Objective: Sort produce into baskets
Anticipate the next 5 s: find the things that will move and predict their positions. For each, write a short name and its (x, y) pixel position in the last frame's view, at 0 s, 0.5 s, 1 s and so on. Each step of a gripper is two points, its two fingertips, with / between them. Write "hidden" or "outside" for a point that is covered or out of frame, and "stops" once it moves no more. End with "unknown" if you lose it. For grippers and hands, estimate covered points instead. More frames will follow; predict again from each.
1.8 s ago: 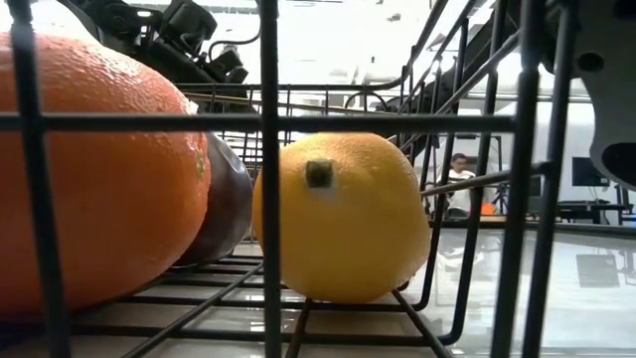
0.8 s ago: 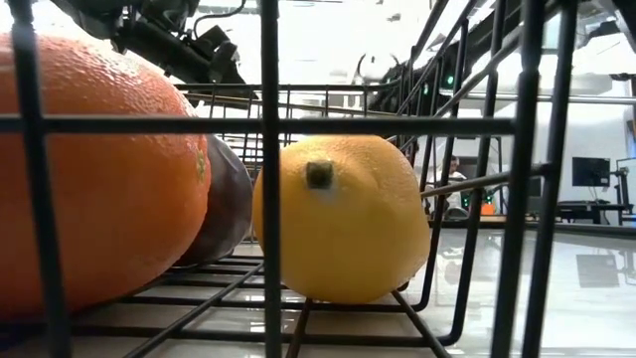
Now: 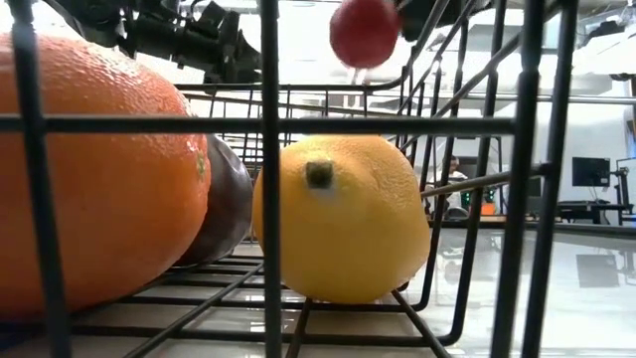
black wire basket: (234, 179) (235, 179) (236, 179) (237, 179) (237, 180) (237, 181) (237, 181) (237, 181) (230, 181) (196, 179) (189, 179)
red apple: (364, 31) (380, 106) (396, 181) hidden hidden hidden hidden hidden hidden hidden hidden
yellow lemon with dark stem: (342, 217) (330, 214) (318, 211) (315, 210) (319, 210) (323, 211) (323, 211) (323, 211) (310, 210) (248, 208) (236, 208)
orange: (55, 176) (53, 175) (52, 174) (52, 175) (52, 176) (52, 177) (52, 177) (52, 177) (46, 176) (16, 174) (10, 173)
robot's left gripper: (266, 77)/(274, 67) (266, 91)/(273, 78) (265, 92)/(272, 81) (269, 127)/(276, 119) (280, 161)/(292, 152) (281, 127)/(291, 121) (279, 120)/(286, 114) (273, 125)/(280, 120) (271, 130)/(278, 125) (271, 131)/(278, 126) (267, 139)/(275, 132)
robot's right gripper: (404, 14)/(355, 36) outside/(327, 1) outside/(331, 44) (373, 37)/(351, 68) (376, 79)/(368, 105) (378, 110)/(375, 127) (370, 139)/(371, 153) (359, 171)/(362, 183) (346, 189)/(344, 194) (340, 198)/(334, 196) (355, 189)/(352, 191)

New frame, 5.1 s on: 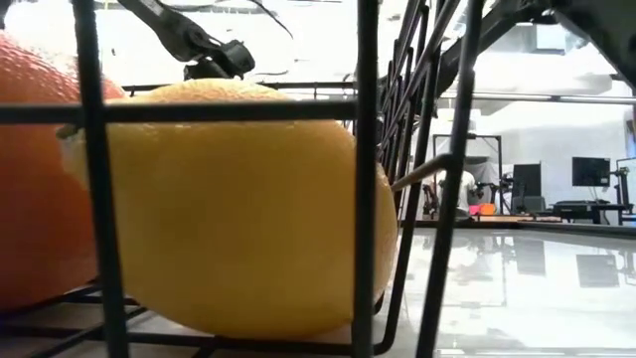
robot's left gripper: (268, 147)/(277, 140) (290, 162)/(301, 155) (296, 190)/(307, 183) (309, 168)/(318, 164) (327, 133)/(332, 129) (339, 122)/(343, 120) (277, 101)/(282, 97) (243, 120)/(249, 116) (232, 125)/(240, 119) (228, 126)/(236, 122) (212, 128)/(220, 125)
robot's right gripper: (355, 178)/(355, 182) (360, 142)/(361, 150) (360, 147)/(361, 156) (358, 147)/(359, 156) (368, 160)/(371, 170) (366, 160)/(370, 170) (354, 149)/(360, 162) (354, 147)/(361, 162) (358, 150)/(365, 164) (351, 145)/(358, 158) (361, 169)/(359, 173)

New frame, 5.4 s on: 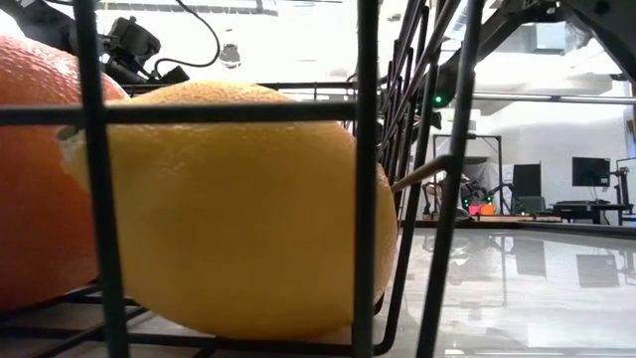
black wire basket: (189, 179) (189, 179) (189, 179) (190, 179) (192, 179) (225, 180) (278, 181) (318, 181) (333, 181) (340, 181) (343, 181)
red apple: hidden hidden hidden hidden hidden hidden hidden (415, 200) (462, 203) hidden hidden
yellow lemon with dark stem: (236, 208) (236, 208) (236, 208) (237, 208) (239, 209) (303, 211) (394, 213) (524, 218) (586, 219) (602, 220) (608, 221)
orange: (10, 173) (10, 173) (10, 173) (11, 173) (13, 173) (49, 176) (119, 175) (296, 190) (392, 191) (407, 192) (413, 193)
dark purple fruit: hidden hidden hidden hidden hidden (191, 201) (221, 201) hidden hidden hidden hidden
red tomato with green leaves: hidden hidden hidden hidden hidden hidden hidden (48, 189) (121, 189) (145, 190) (155, 190)
green lime: hidden hidden hidden hidden hidden hidden hidden (183, 221) (244, 225) (256, 226) (260, 227)
robot's left gripper: (204, 136)/(214, 134) (208, 143)/(217, 140) (214, 153)/(220, 151) (189, 178)/(196, 177) (201, 201)/(207, 200) (224, 199)/(228, 198) (234, 197)/(237, 196) (259, 204)/(263, 204) (282, 194)/(284, 194) (282, 198)/(283, 198) (268, 180)/(269, 179)
robot's right gripper: (353, 181)/(353, 185) (347, 178)/(353, 187) (344, 179)/(354, 191) (340, 179)/(348, 190) (349, 141)/(356, 152) (349, 153)/(357, 164) (347, 150)/(356, 162) (346, 147)/(356, 160) (346, 147)/(356, 160) (348, 149)/(359, 162) (365, 141)/(376, 153)

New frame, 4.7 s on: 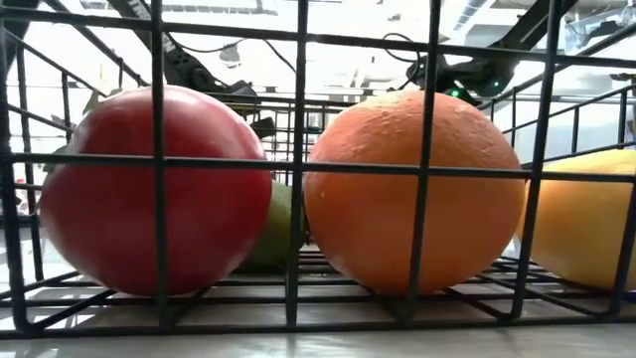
black wire basket: (343, 181) (343, 181) (343, 181) (352, 181) (378, 181) (409, 181) (429, 181) stops
orange: (413, 193) (413, 193) (413, 193) (454, 193) (521, 194) (574, 195) (594, 196) stops
dark purple fruit: hidden hidden hidden (390, 204) (418, 205) (447, 207) hidden hidden hidden hidden hidden
red tomato with green leaves: (155, 190) (155, 190) (155, 190) (197, 190) (280, 192) (355, 194) (387, 194) stops
green lime: (260, 227) (260, 227) (260, 227) (282, 227) hidden hidden hidden hidden hidden hidden hidden
yellow lemon: hidden hidden hidden hidden hidden (251, 221) (267, 221) stops
robot's left gripper: (278, 190)/(279, 189) (263, 179)/(266, 178) (276, 200)/(277, 201) (291, 198)/(290, 203) (298, 194)/(296, 200) (311, 197)/(310, 204) (305, 209)/(305, 215) (306, 209)/(305, 215) (286, 207)/(284, 210) (308, 119)/(299, 109) (321, 19)/outside
robot's right gripper: (356, 148)/(367, 161) (367, 140)/(378, 153) (365, 137)/(375, 151) (365, 137)/(375, 150) (364, 137)/(375, 150) (363, 136)/(374, 150) (361, 134)/(371, 149) (362, 134)/(371, 149) (364, 136)/(374, 150) (378, 119)/(389, 134) (404, 100)/(415, 122)

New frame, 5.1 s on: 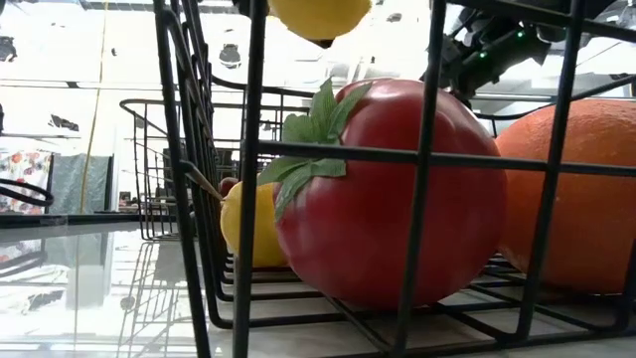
yellow lemon: (319, 4) (299, 40) (279, 76) (263, 105) stops
robot's left gripper: (332, 14)/outside (378, 59)/(312, 0) (378, 22)/outside (285, 24)/outside (227, 66)/(209, 37) (191, 78)/(169, 47) (168, 73)/(139, 42) (134, 28)/outside outside (62, 5)/outside (74, 37)/outside
robot's right gripper: (404, 97)/(415, 119) (409, 98)/(423, 119) (443, 68)/(448, 99) (468, 61)/(470, 99) (486, 64)/(491, 93) (508, 32)/(506, 65) (515, 27)/(517, 53) (513, 31)/(516, 58) stops

